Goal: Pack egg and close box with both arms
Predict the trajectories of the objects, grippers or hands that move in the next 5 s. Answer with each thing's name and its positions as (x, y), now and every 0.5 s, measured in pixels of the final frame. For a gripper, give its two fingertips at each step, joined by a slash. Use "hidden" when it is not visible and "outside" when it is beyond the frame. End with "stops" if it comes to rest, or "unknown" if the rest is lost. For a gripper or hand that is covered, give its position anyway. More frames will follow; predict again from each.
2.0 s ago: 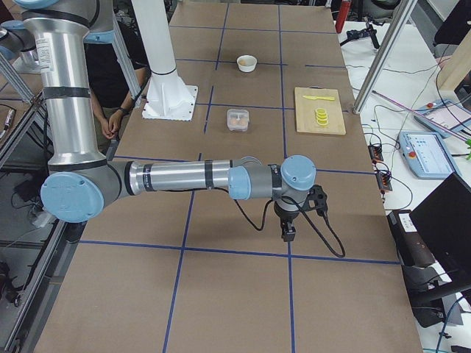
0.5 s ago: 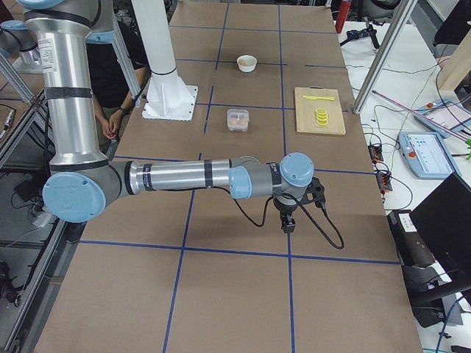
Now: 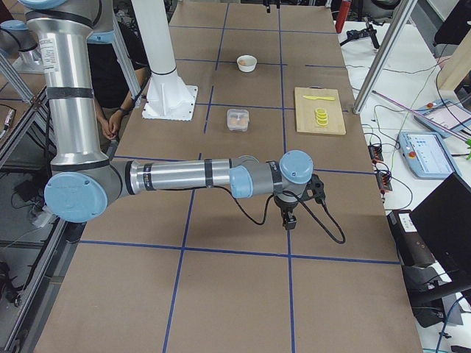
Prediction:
robot's left gripper: (276, 13)/(267, 17) (271, 35)/(258, 37) (265, 51)/(251, 51) (252, 63)/(239, 62) (250, 64)/(238, 62) (253, 63)/(241, 62) (253, 64)/(242, 63) (253, 64)/(241, 63) (251, 65)/(239, 64) stops

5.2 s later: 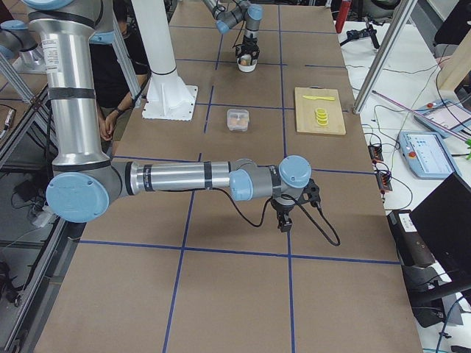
brown egg: (245, 63) (246, 62) (246, 60) (247, 58) (251, 61) (250, 74) (245, 90) (240, 106) (240, 110) (240, 113) (241, 116)
robot's left gripper: (249, 67)/(238, 66) (246, 67)/(239, 66) (246, 65)/(239, 64) (248, 62)/(241, 61) (254, 64)/(246, 64) (252, 75)/(246, 77) (243, 95)/(238, 97) (239, 108)/(234, 110) (239, 110)/(233, 112) (241, 107)/(231, 112) (242, 106)/(231, 110)

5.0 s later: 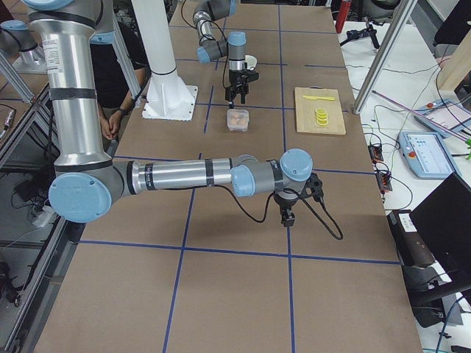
robot's left gripper: (242, 105)/(232, 110) (257, 84)/(248, 89) (275, 57)/(265, 62) (283, 44)/(273, 49) (286, 38)/(276, 43) (289, 17)/(280, 24) outside/(279, 2) outside outside outside outside
robot's right gripper: (277, 198)/(284, 221) (278, 178)/(282, 200) (263, 141)/(262, 158) (245, 107)/(242, 122) (255, 92)/(251, 107) (274, 123)/(273, 141) (290, 169)/(294, 190) (293, 196)/(299, 220) (290, 199)/(296, 224) (286, 199)/(292, 223) (282, 195)/(289, 219)

